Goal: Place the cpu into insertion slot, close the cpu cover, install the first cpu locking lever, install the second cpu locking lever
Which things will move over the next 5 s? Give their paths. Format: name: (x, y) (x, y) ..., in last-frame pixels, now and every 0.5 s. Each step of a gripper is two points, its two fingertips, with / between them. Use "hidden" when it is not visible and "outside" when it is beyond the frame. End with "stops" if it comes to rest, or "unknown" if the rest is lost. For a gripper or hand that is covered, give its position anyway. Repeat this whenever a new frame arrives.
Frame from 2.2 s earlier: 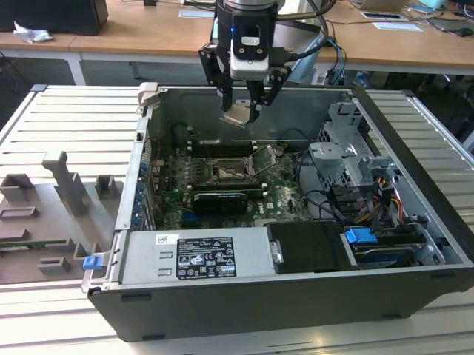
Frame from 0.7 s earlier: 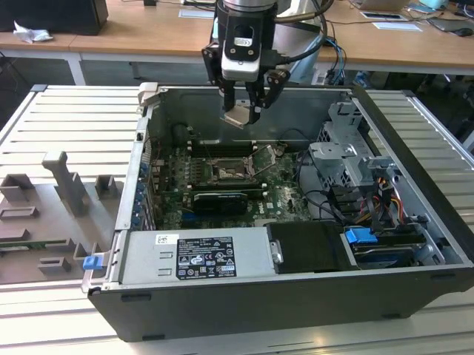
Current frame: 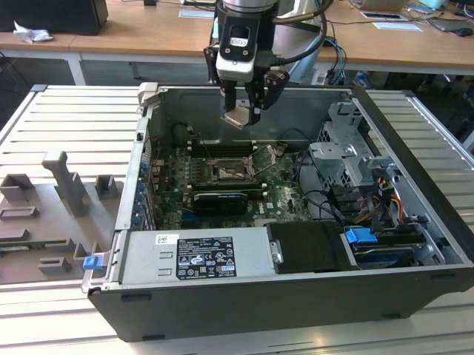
square silver CPU: (238, 117) (238, 118) (238, 120) (238, 121) (238, 122) (238, 124) (238, 125) (238, 126) (237, 130) (237, 135) (237, 137)
gripper: (252, 125)/(232, 114) (252, 126)/(233, 114) (252, 129)/(234, 117) (251, 131)/(234, 118) (251, 132)/(234, 119) (250, 133)/(234, 120) (250, 134)/(234, 121) (250, 136)/(234, 122) (249, 141)/(234, 127) (248, 145)/(234, 131) (248, 147)/(235, 132)

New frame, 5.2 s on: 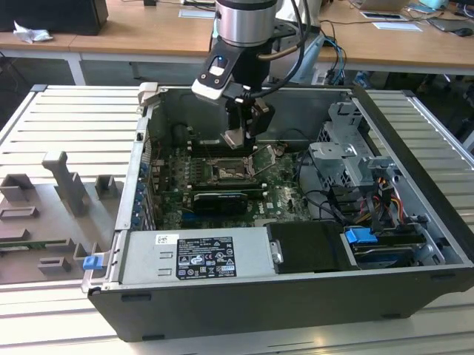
square silver CPU: (237, 138) (237, 139) (237, 140) (237, 142) (237, 143) (236, 145) (236, 147) (236, 150) (235, 153) (235, 156) (235, 157)
gripper: (248, 148)/(236, 133) (247, 149)/(235, 135) (247, 150)/(235, 135) (247, 151)/(235, 136) (247, 152)/(235, 137) (246, 154)/(235, 139) (246, 158)/(236, 142) (245, 162)/(236, 146) (244, 166)/(236, 150) stops

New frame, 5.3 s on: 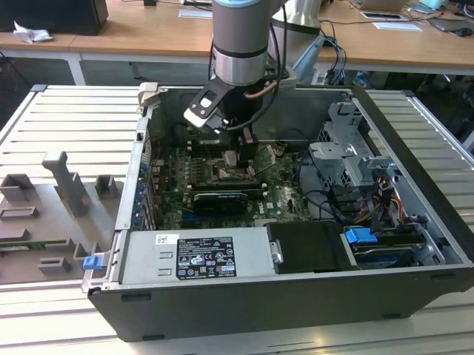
gripper: (242, 170)/(237, 154) (241, 169)/(236, 154) (240, 169)/(236, 154) (240, 169)/(236, 154) (239, 170)/(235, 155) (238, 171)/(235, 156) (236, 172)/(234, 157) (235, 173)/(232, 158) stops

